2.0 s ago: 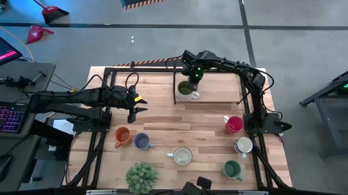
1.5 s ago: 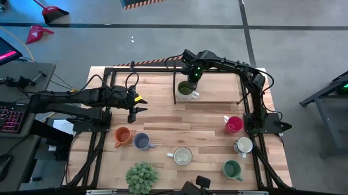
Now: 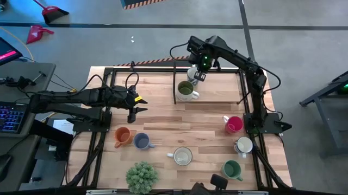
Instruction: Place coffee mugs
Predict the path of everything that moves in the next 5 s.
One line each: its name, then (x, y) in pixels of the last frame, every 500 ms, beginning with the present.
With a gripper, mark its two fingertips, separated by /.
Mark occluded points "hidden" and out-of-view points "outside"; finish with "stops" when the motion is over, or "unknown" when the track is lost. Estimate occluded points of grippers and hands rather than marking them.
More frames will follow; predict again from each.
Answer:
white mug with blue pattern: (194, 76) (194, 76) (194, 76) (194, 75) (191, 75) (189, 75) (188, 75) (188, 75) (186, 75) stops
robot's right gripper: (202, 72)/(202, 72) (208, 77)/(208, 77) (207, 79)/(207, 79) (203, 77)/(203, 77) (200, 77)/(200, 77) (197, 77)/(197, 77) (198, 76)/(198, 76) (196, 75)/(196, 75) (194, 76)/(194, 76) (192, 77)/(192, 77) (192, 77)/(192, 77)

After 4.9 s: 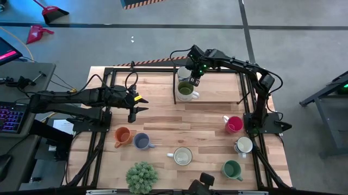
robot's left gripper: (149, 103)/(149, 108) (149, 103)/(149, 108) (148, 102)/(149, 108) (149, 102)/(149, 108) (148, 103)/(149, 108) (151, 102)/(150, 107) (141, 108)/(141, 113) (128, 122)/(129, 127) (123, 128)/(124, 132) (126, 129)/(127, 133) (127, 127)/(127, 127)
robot's right gripper: (192, 77)/(192, 77) (197, 77)/(197, 77) (201, 68)/(201, 68) (217, 93)/(217, 93) (212, 114)/(212, 114) stops

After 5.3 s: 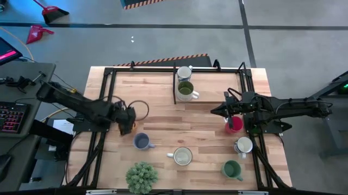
orange mug: (128, 127) (153, 103) (180, 86) (199, 81) (203, 90) (200, 107) (195, 120) (192, 120) stops
robot's left gripper: (130, 119)/(130, 119) (156, 87)/(156, 87) (181, 78)/(181, 78) (202, 71)/(202, 71) (203, 81)/(203, 81) (201, 104)/(201, 104) (200, 114)/(200, 114) (194, 116)/(194, 116) (193, 119)/(193, 119) (194, 117)/(194, 119) (196, 112)/(195, 116)
robot's right gripper: (211, 112)/(211, 112) (211, 111)/(211, 111) (215, 108)/(215, 108) (219, 113)/(219, 113) (226, 116)/(226, 116) (224, 109)/(224, 109) (224, 111)/(224, 111) stops

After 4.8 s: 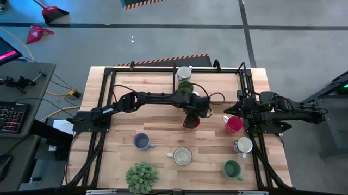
orange mug: (191, 122) (191, 122) (191, 122) (191, 122) (191, 122) (191, 122) (191, 122) (191, 122) (191, 122) (191, 122) (192, 111)
robot's left gripper: (196, 114)/(195, 118) (197, 109)/(195, 114) (171, 97)/(169, 102) (153, 101)/(152, 105) (145, 100)/(144, 105) (153, 101)/(153, 106) (158, 104)/(157, 109) (158, 105)/(157, 109) stops
robot's right gripper: (224, 112)/(224, 112) (224, 114)/(224, 114) (217, 115)/(217, 115) (210, 114)/(209, 109) (201, 113)/(200, 108) (197, 116)/(197, 111) (193, 118)/(193, 113) (190, 120)/(190, 115) (189, 120)/(189, 116) (187, 117)/(187, 116) (188, 105)/(188, 105)

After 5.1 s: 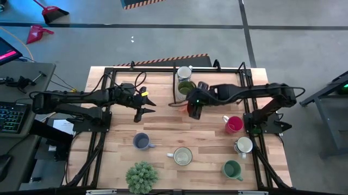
orange mug: (192, 108) (197, 93) (202, 78) (203, 72) (202, 74) (203, 75) (202, 76) (201, 78) stops
robot's right gripper: (190, 101)/(190, 101) (197, 77)/(197, 77) (206, 68)/(206, 68) (208, 71)/(208, 71) (206, 74)/(206, 74) (207, 75)/(207, 75) (208, 75)/(208, 75) (205, 78)/(205, 78) (203, 77)/(203, 77) (201, 77)/(204, 76) (200, 73)/(202, 72)

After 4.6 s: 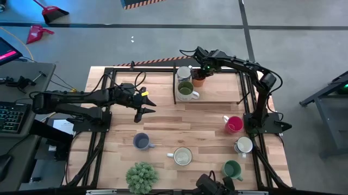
robot's left gripper: (156, 107)/(156, 111) (156, 107)/(156, 111) (156, 107)/(156, 111) (156, 105)/(156, 110) (157, 104)/(157, 109) (159, 101)/(159, 106) (153, 107)/(153, 112) (143, 124)/(143, 129) (141, 131)/(143, 135) (141, 133)/(142, 138) (142, 131)/(143, 134)
robot's right gripper: (201, 77)/(203, 76) (200, 71)/(202, 70) (202, 66)/(204, 64) (210, 80)/(212, 77) (212, 100)/(213, 97) (209, 109)/(210, 107) (204, 110)/(204, 107) stops

